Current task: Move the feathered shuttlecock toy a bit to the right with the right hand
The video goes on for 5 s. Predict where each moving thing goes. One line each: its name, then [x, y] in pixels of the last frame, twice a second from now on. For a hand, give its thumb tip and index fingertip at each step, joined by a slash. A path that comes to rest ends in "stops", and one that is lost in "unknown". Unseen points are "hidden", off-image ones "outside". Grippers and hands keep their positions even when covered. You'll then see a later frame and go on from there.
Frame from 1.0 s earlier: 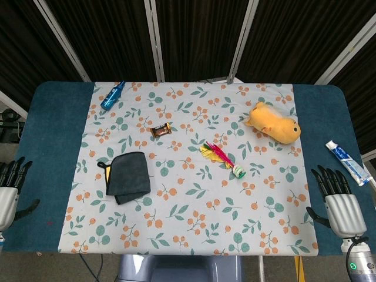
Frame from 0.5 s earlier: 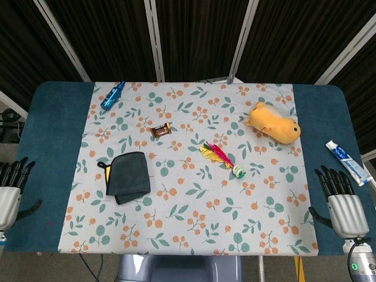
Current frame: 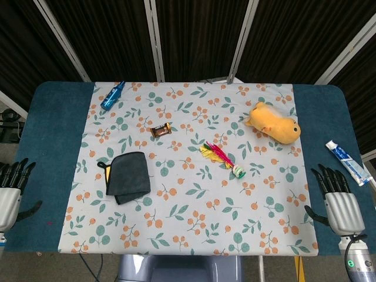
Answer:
feathered shuttlecock toy: [222, 159] [222, 159] [222, 159] [222, 159] [222, 159] [222, 159] [222, 159] [222, 159] [219, 159] [215, 145] [237, 154]
left robot hand: [41, 202]/[35, 163] [43, 203]/[38, 164] [45, 204]/[39, 165] [48, 204]/[42, 166] [51, 206]/[45, 166] [52, 207]/[48, 167] [54, 207]/[49, 167] [55, 207]/[50, 168] stops
right robot hand: [305, 206]/[311, 169] [270, 178]/[271, 153] [222, 161]/[226, 144] [214, 153]/[219, 140] [210, 155]/[214, 146] [210, 152]/[214, 146] [211, 151]/[213, 147] [211, 151]/[213, 148] [209, 149]/[210, 147] [213, 141]/[214, 139] [240, 150]/[242, 145]

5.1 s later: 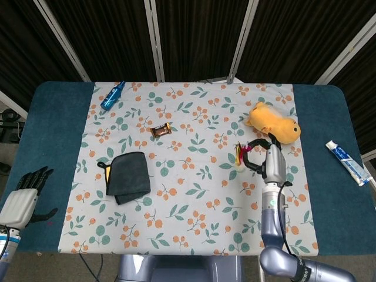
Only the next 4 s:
feathered shuttlecock toy: [241, 156] [245, 167] [254, 175] [256, 175] [256, 175] [256, 173] [258, 174] [260, 175] [260, 178]
right robot hand: [245, 152]/[247, 146] [254, 176]/[257, 159] [258, 169]/[260, 165] [259, 172]/[260, 168] [261, 171]/[262, 168] [263, 172]/[264, 169] [266, 175]/[274, 164] [270, 177]/[290, 154] [303, 181]/[324, 149]

